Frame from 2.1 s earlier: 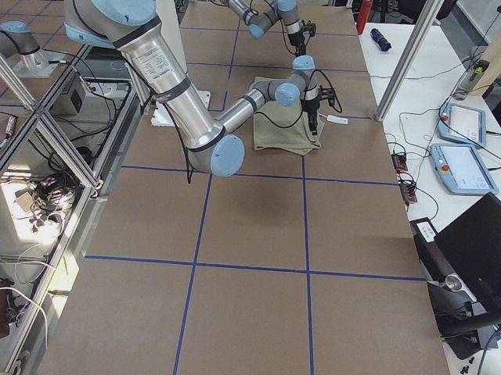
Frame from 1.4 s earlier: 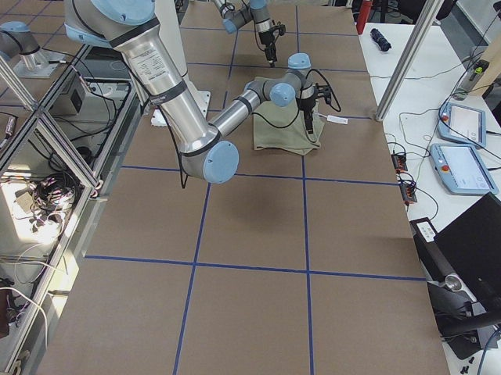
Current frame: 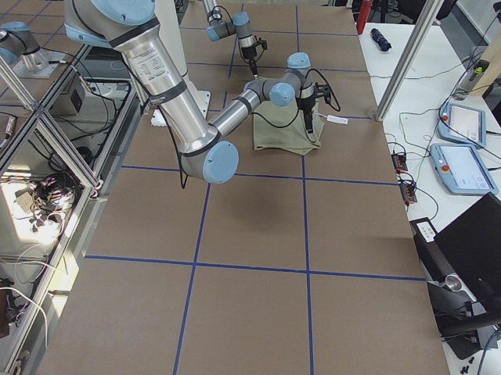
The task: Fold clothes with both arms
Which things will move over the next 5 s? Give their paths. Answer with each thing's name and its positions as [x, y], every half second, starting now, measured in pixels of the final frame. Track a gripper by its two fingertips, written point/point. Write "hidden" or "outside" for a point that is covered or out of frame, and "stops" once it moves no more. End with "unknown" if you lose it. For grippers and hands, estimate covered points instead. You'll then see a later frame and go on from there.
olive green shirt: [287, 117] [287, 116] [295, 107] [304, 96] [313, 85] stops
robot's left gripper: [256, 80]/[257, 82] [256, 79]/[256, 79] [278, 65]/[278, 66] [320, 55]/[320, 56] [341, 53]/[341, 54] [335, 48]/[334, 55] [328, 43]/[326, 52] stops
robot's right gripper: [309, 119]/[310, 133] [309, 119]/[310, 133] [309, 119]/[310, 133] [309, 118]/[310, 132] [308, 117]/[309, 131] [309, 101]/[307, 115] [312, 91]/[308, 104] [305, 100]/[303, 108] [306, 104]/[304, 110] [305, 106]/[305, 106] [305, 100]/[305, 100]

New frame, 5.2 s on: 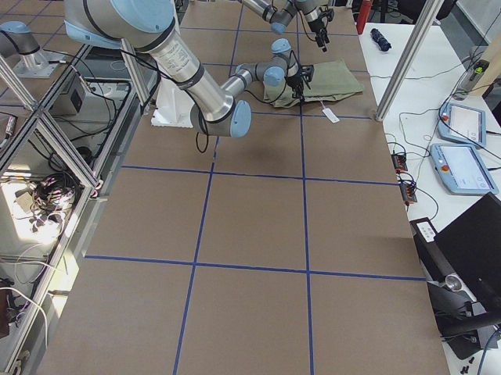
olive green shirt: [315, 84] [303, 96] [298, 104] [292, 112] stops
robot's right gripper: [303, 100]/[303, 101] [282, 113]/[282, 113] [268, 129]/[268, 129] [265, 127]/[263, 134] [263, 115]/[263, 127] [262, 115]/[266, 124] [263, 122]/[266, 129] [263, 125]/[266, 131] stops

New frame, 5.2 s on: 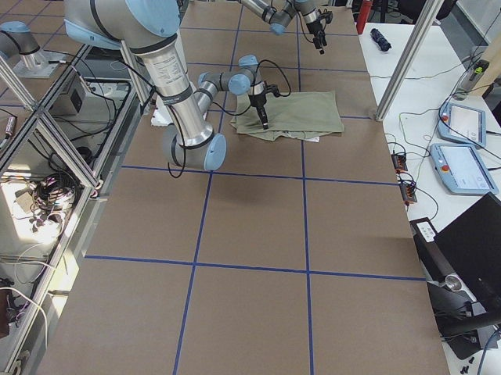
robot's left gripper: [325, 47]/[322, 55] [325, 47]/[322, 55] [325, 47]/[322, 55] [325, 47]/[322, 55] [324, 48]/[321, 56] [324, 48]/[321, 56] [324, 48]/[321, 56] [321, 51]/[319, 58] [318, 56]/[316, 62] stops
robot's right gripper: [265, 126]/[266, 129] [265, 126]/[266, 128] [266, 126]/[266, 127] [266, 126]/[266, 127] [264, 134]/[265, 135] [264, 133]/[266, 138] [271, 117]/[275, 127] [292, 113]/[295, 122] [297, 122]/[302, 129] [296, 129]/[301, 135] [300, 137]/[306, 143]

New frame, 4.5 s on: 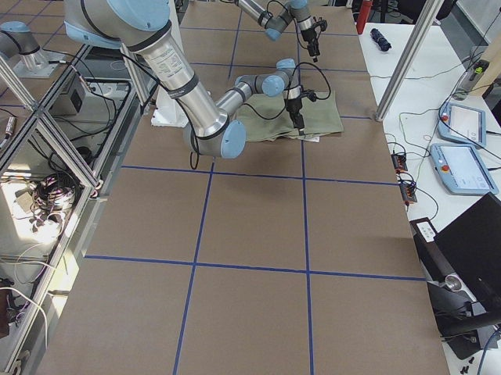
robot's left gripper: [318, 57]/[315, 63] [317, 57]/[315, 63] [317, 56]/[315, 62] [307, 57]/[305, 61] [276, 58]/[275, 59] [251, 72]/[254, 71] [240, 85]/[245, 85] [238, 92]/[243, 91] [238, 93]/[243, 94] stops
robot's right gripper: [296, 128]/[301, 135] [299, 136]/[305, 143] [305, 143]/[312, 149] [291, 119]/[295, 130] [271, 110]/[270, 125] [259, 108]/[253, 124] [257, 108]/[251, 125] stops

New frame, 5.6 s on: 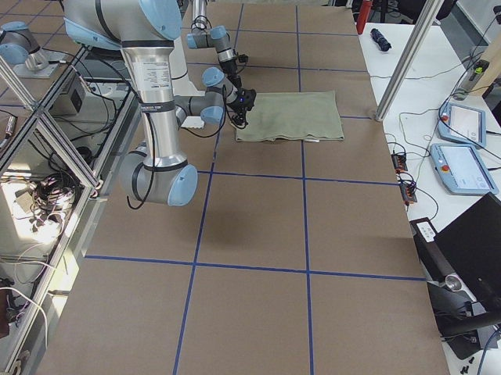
olive green shirt: [289, 116] [289, 116] [289, 116] [289, 116] [289, 116] [289, 116] [289, 116] [289, 114] [289, 113] [283, 113] [277, 113]
robot's left gripper: [237, 96]/[240, 96] [239, 96]/[239, 96] [240, 95]/[241, 95] [240, 95]/[241, 95] [240, 95]/[240, 95] [240, 95]/[240, 95] [240, 95]/[240, 95] [240, 95]/[240, 95] [239, 86]/[239, 86] [230, 60]/[230, 60] [239, 66]/[239, 66]
robot's right gripper: [252, 107]/[247, 124] [250, 108]/[244, 124] [244, 116]/[235, 130] [244, 115]/[236, 129] [246, 115]/[237, 129] [247, 117]/[238, 130] [247, 116]/[239, 129] [246, 120]/[244, 123] [244, 114]/[244, 114] [228, 89]/[227, 90] [239, 92]/[239, 93]

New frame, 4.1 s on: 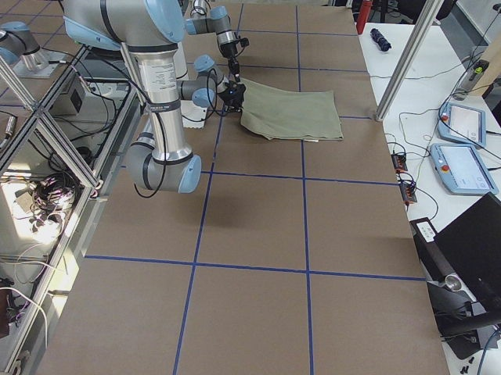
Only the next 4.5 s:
olive green shirt: [289, 112] [283, 113] [277, 113] [271, 113] [274, 114] [278, 115] stops
robot's left gripper: [238, 83]/[238, 83] [229, 59]/[229, 59] [241, 67]/[241, 67] [263, 74]/[264, 74] [281, 81]/[281, 82] [288, 87]/[288, 87] [290, 86]/[291, 88] [290, 78]/[291, 84] stops
robot's right gripper: [244, 112]/[243, 112] [227, 87]/[227, 88] [242, 93]/[241, 94] [264, 103]/[263, 104] [279, 108]/[278, 109] [289, 116]/[289, 117] [293, 112]/[290, 119] [290, 101]/[284, 113] [284, 112]/[280, 123] [307, 129]/[304, 138]

